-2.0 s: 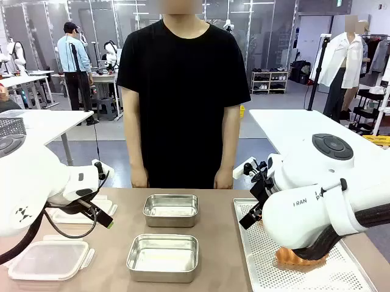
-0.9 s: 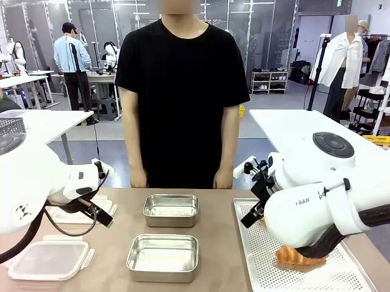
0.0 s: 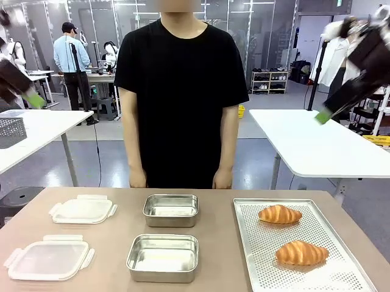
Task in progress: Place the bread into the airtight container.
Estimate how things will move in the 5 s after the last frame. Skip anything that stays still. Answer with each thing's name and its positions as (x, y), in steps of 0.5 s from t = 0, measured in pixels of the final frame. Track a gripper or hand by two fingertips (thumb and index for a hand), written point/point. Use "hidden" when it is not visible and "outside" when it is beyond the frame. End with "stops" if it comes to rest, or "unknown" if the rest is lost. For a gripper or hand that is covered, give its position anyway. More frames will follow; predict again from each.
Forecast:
robot's left gripper: (46, 110)/(23, 106) outside outside outside stops
robot's right gripper: (340, 112)/(317, 122) outside outside outside outside (358, 76)/(364, 100) (319, 126)/(334, 147) (302, 177)/(318, 199) (298, 202)/(315, 224) (296, 198)/(313, 221) (300, 217)/(315, 240)

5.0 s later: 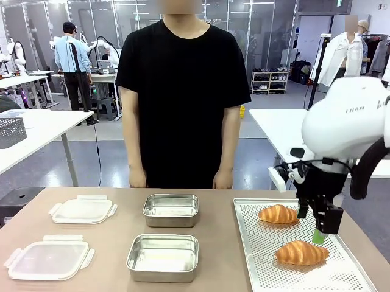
golden croissant: (302, 252) (302, 252) (302, 252) (302, 252) (302, 253) (301, 251) (295, 238) (264, 220) (213, 225) (175, 232) (166, 241)
robot's right gripper: (300, 217)/(315, 240) (304, 230)/(317, 254) (301, 235)/(312, 258) (300, 240)/(309, 263) (297, 244)/(306, 267) (297, 249)/(303, 264) (295, 237)/(301, 251) (258, 212)/(262, 226) (203, 221)/(204, 235) (175, 228)/(173, 241) (167, 238)/(164, 251)

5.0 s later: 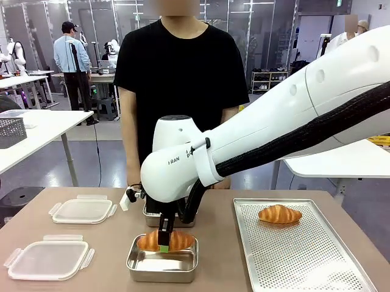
golden croissant: (166, 241) (165, 248) (165, 254) stops
large translucent plastic lid: (49, 259) (49, 259) (49, 259) (49, 259) (49, 259) (49, 259) (49, 259) (49, 259) (48, 261) (135, 184) (160, 237)
hand on the left: (144, 190)/(139, 198) (144, 190)/(139, 198) (145, 190)/(140, 198) (147, 190)/(143, 198) (151, 190)/(147, 197) (156, 188)/(152, 195) (147, 187)/(142, 192) (94, 199)/(87, 205) (79, 232)/(71, 239) (126, 165)/(121, 178) (131, 235)/(118, 245)
hand on the right: (211, 190)/(216, 198) (212, 190)/(217, 198) (213, 190)/(218, 198) (215, 190)/(220, 198) (218, 190)/(223, 197) (223, 188)/(227, 195) (229, 187)/(233, 193) (225, 185)/(228, 191) (206, 176)/(204, 183) (153, 167)/(160, 186) (189, 239)/(202, 243)
robot's right gripper: (167, 238)/(164, 251) (168, 237)/(162, 258) (167, 235)/(162, 257) (167, 235)/(162, 257) (167, 235)/(162, 256) (168, 234)/(162, 255) (203, 190)/(195, 207) (276, 148)/(260, 158) (382, 75)/(345, 90) outside outside

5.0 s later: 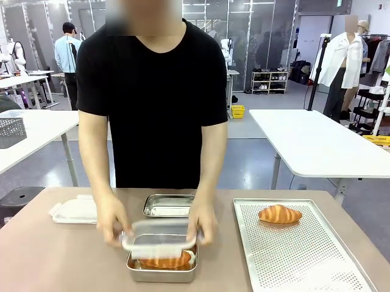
large translucent plastic lid: (160, 237) (162, 250) stops
hand on the left: (131, 235)/(118, 245) (135, 245)/(120, 260) (152, 233)/(151, 266) (156, 230)/(158, 268) (146, 240)/(132, 277) (126, 189)/(104, 219) (141, 175)/(133, 181) (147, 183)/(140, 190) (156, 186)/(151, 193) (164, 185)/(161, 191) (168, 184)/(166, 189)
hand on the right: (189, 239)/(202, 243) (191, 256)/(203, 263) (175, 236)/(171, 267) (172, 231)/(162, 269) (186, 265)/(182, 287) (211, 219)/(229, 249) (255, 164)/(258, 172) (236, 179)/(240, 184) (220, 186)/(225, 191) (224, 186)/(227, 192) (233, 185)/(236, 190)
robot's right gripper: outside outside outside outside outside outside outside/(387, 82) outside/(376, 99) (343, 109)/(339, 127) (313, 128)/(323, 146) (312, 129)/(321, 146)

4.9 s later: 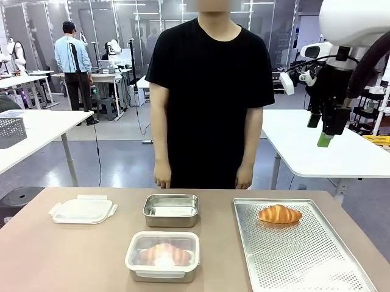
golden croissant: (280, 214) (280, 214) (280, 214) (280, 214) (280, 214) (280, 214) (280, 214) (280, 214) (280, 213) (279, 203) (262, 183)
hand on the left: (169, 184)/(168, 189) (163, 182)/(160, 188) (140, 180)/(137, 186) (144, 182)/(141, 187) (148, 183)/(145, 189) (149, 184)/(146, 189) (149, 184)/(146, 189) (150, 184)/(147, 189) (151, 185)/(148, 190) (150, 185)/(147, 191) (145, 185)/(142, 191)
hand on the right: (236, 185)/(238, 190) (223, 185)/(226, 190) (201, 186)/(204, 190) (205, 185)/(208, 190) (209, 185)/(213, 190) (210, 185)/(214, 190) (211, 185)/(214, 190) (212, 185)/(216, 190) (214, 186)/(218, 191) (213, 186)/(217, 191) (208, 186)/(212, 191)
robot's right gripper: (312, 128)/(321, 145) (310, 131)/(319, 148) (291, 152)/(300, 167) (279, 174)/(284, 189) (279, 193)/(284, 208) (276, 201)/(280, 216) (274, 205)/(279, 220) (277, 210)/(281, 225) (277, 215)/(279, 223) (276, 205)/(278, 212) (268, 181)/(271, 188)

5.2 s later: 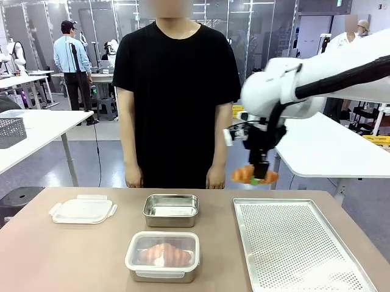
golden croissant: (255, 175) (205, 179) (186, 185) (173, 192) (172, 198) (174, 198) (174, 203) (175, 208) stops
hand on the left: (143, 185)/(140, 191) (143, 185)/(139, 192) (145, 186)/(141, 193) (145, 186)/(141, 192) (144, 185)/(141, 191) (144, 184)/(141, 190) (145, 184)/(141, 190) (145, 184)/(141, 190) (142, 184)/(139, 190) (133, 184)/(128, 190) (105, 183)/(96, 194)
hand on the right: (207, 186)/(210, 192) (206, 187)/(210, 193) (210, 187)/(214, 193) (209, 187)/(213, 193) (208, 187)/(211, 193) (207, 187)/(210, 192) (206, 186)/(210, 192) (206, 186)/(209, 192) (204, 186)/(208, 191) (202, 185)/(205, 190) (199, 183)/(202, 189)
robot's right gripper: (250, 179)/(253, 186) (205, 184)/(204, 190) (185, 190)/(183, 196) (174, 198)/(171, 204) (175, 199)/(171, 207) (178, 193)/(171, 206) (179, 193)/(173, 206) (179, 194)/(173, 206) (179, 194)/(173, 206) (183, 184)/(175, 196) (219, 148)/(211, 158)

